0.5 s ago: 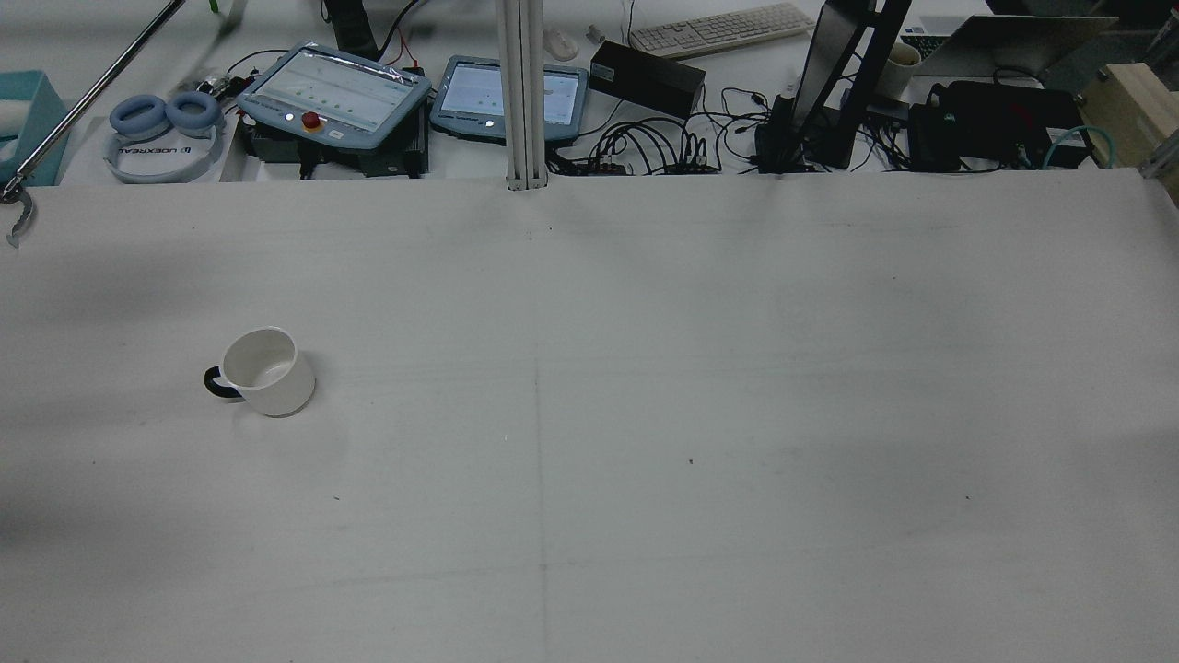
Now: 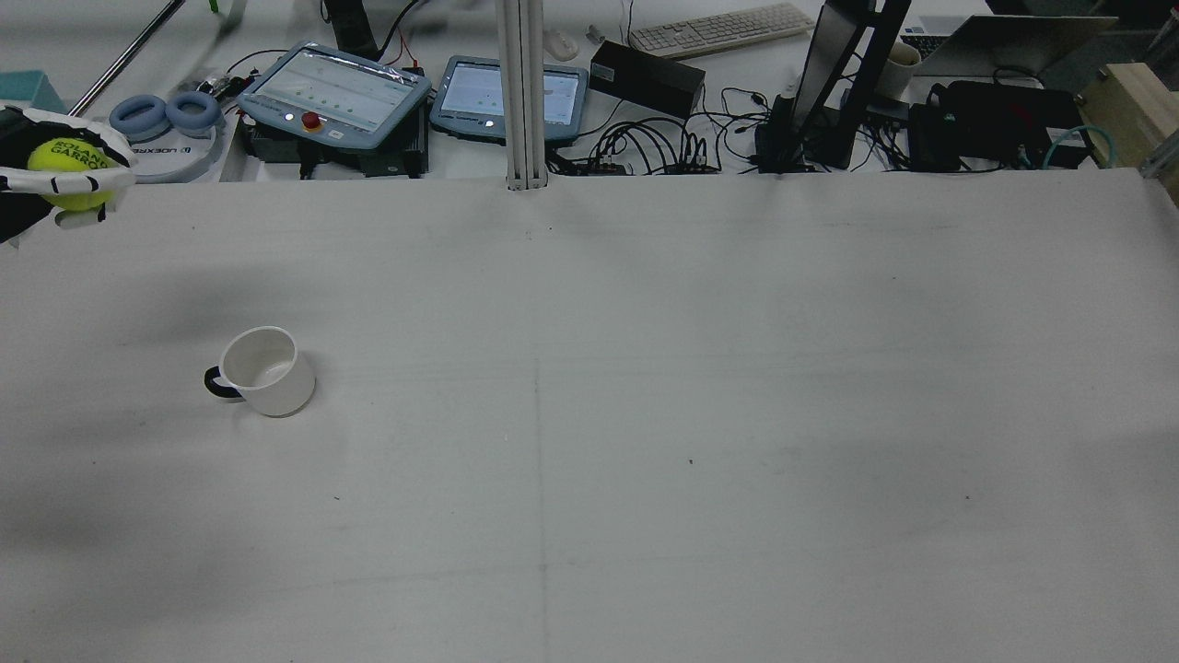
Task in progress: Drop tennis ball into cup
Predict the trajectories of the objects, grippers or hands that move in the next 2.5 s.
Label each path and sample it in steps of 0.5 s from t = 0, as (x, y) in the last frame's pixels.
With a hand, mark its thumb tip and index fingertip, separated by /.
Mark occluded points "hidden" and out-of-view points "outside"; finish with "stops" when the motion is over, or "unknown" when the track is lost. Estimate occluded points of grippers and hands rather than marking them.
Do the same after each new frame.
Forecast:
yellow tennis ball: (70, 175) (164, 237) (210, 275) (230, 308) (249, 342) (265, 368)
robot hand: (133, 177)/(131, 160) (217, 245)/(221, 226) (260, 282)/(264, 262) (260, 291)/(268, 240) (261, 300)/(271, 218) (262, 308)/(274, 201)

